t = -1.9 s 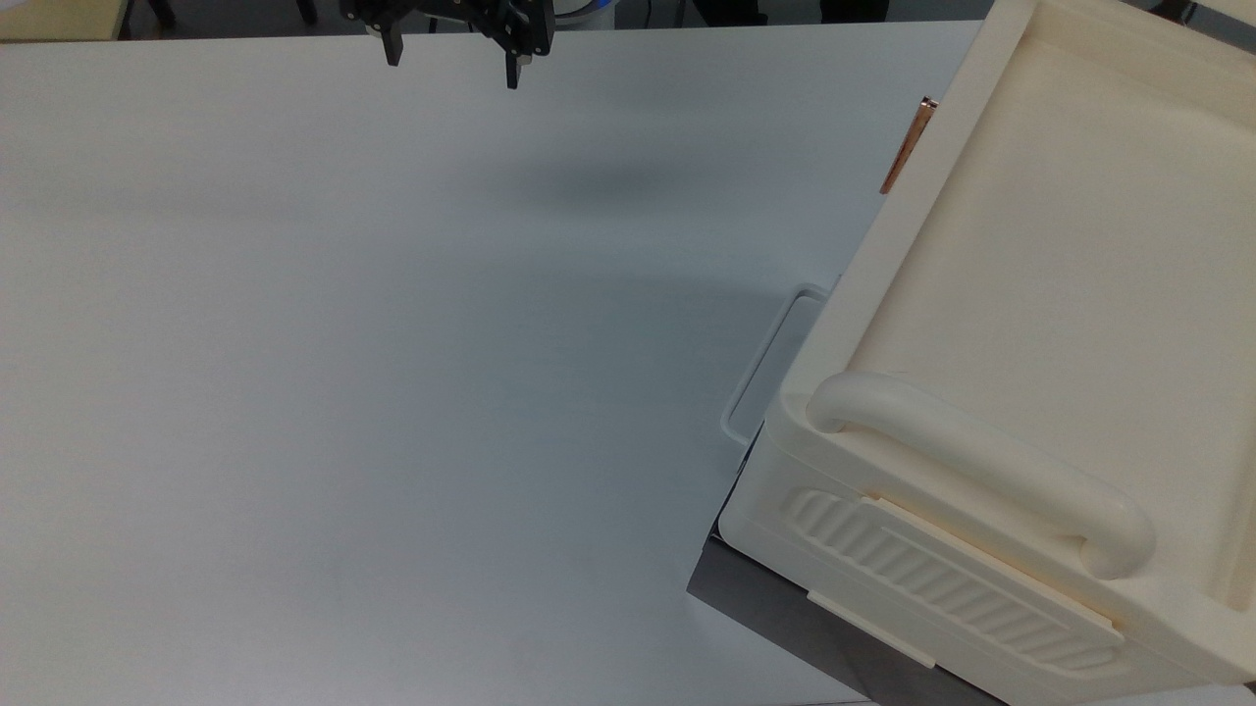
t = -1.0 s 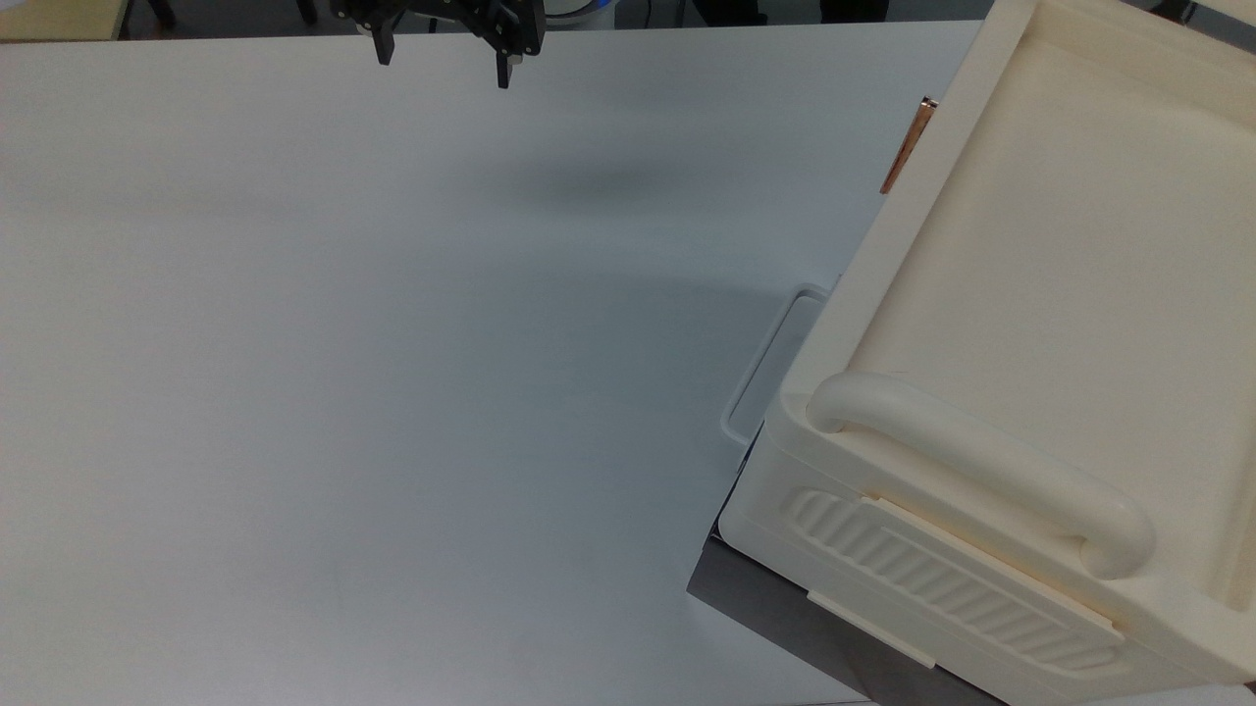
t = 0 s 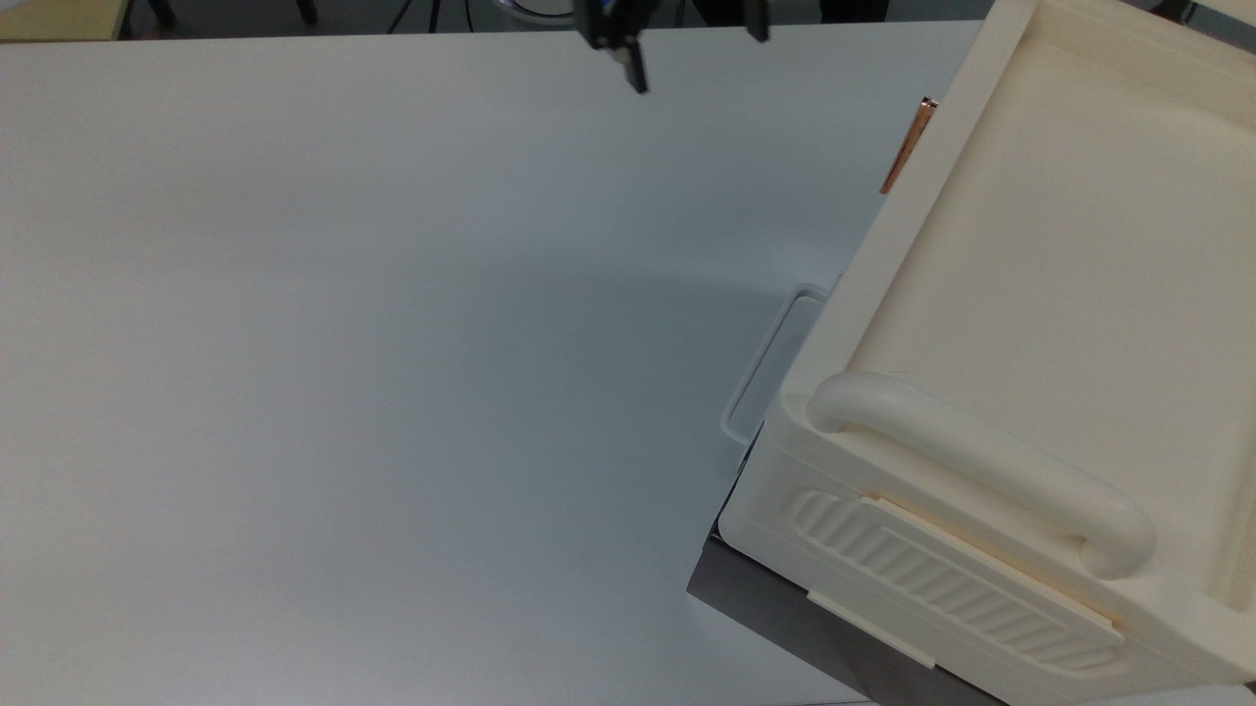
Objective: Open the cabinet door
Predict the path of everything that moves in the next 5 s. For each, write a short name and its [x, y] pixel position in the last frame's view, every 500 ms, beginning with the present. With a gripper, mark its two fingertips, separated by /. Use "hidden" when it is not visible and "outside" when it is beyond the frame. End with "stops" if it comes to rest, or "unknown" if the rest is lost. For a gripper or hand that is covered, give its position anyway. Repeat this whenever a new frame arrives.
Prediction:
white cabinet door with copper handle: [885, 222] [885, 222] [885, 222] [885, 222] [885, 222] [885, 222] [885, 222] [885, 222] [846, 235] [806, 242] [787, 243]
gripper: [648, 87]/[758, 43] [800, 139]/[881, 88] [844, 142]/[888, 106] [869, 147]/[898, 122] [885, 140]/[894, 132] [887, 145]/[913, 121] [893, 146]/[907, 133] [894, 146]/[903, 138] [858, 132]/[868, 123] [733, 110]/[756, 95] [545, 50]/[637, 7]

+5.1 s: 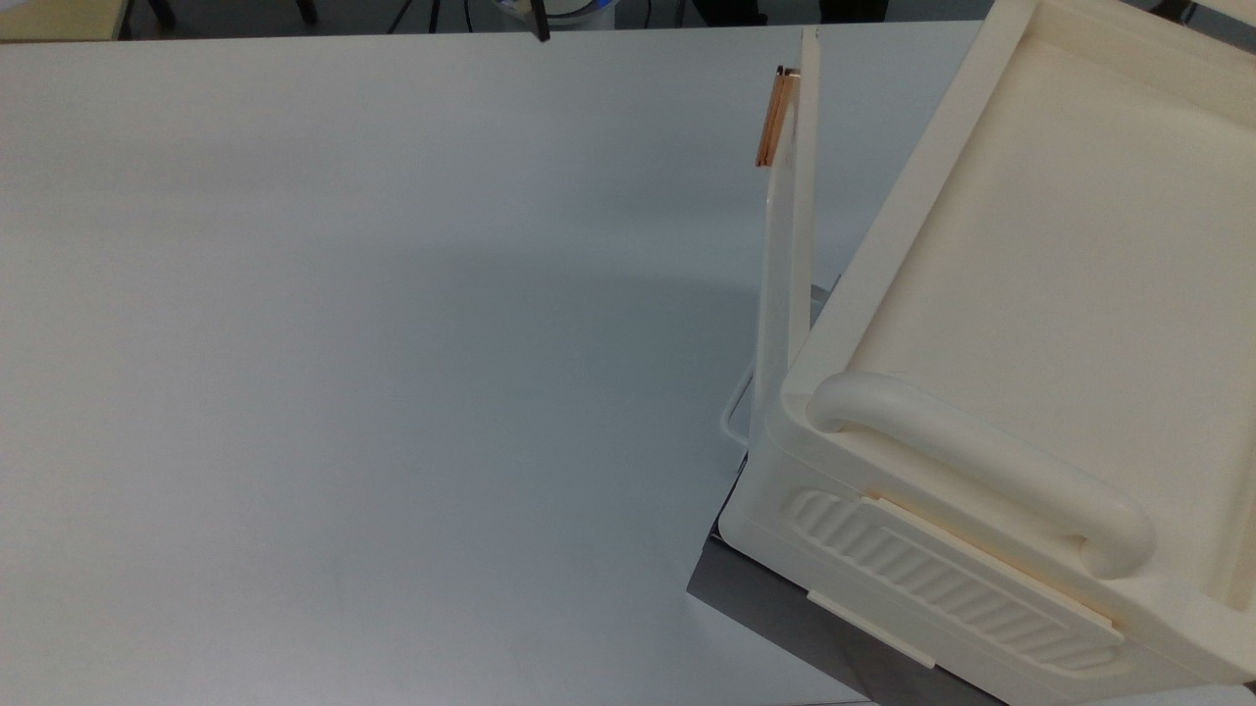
white cabinet door with copper handle: [785, 243] [785, 243] [785, 243] [776, 246] [682, 291] [575, 396] [595, 333] [619, 309] [588, 344] [567, 393] [569, 384]
gripper: [546, 35]/outside outside outside [844, 75]/[931, 17] [608, 127]/[720, 85] [498, 125]/[615, 95] [457, 139]/[570, 120] [609, 267]/[716, 238] [510, 267]/[623, 247] [433, 198]/[546, 186] [425, 102]/[535, 104]

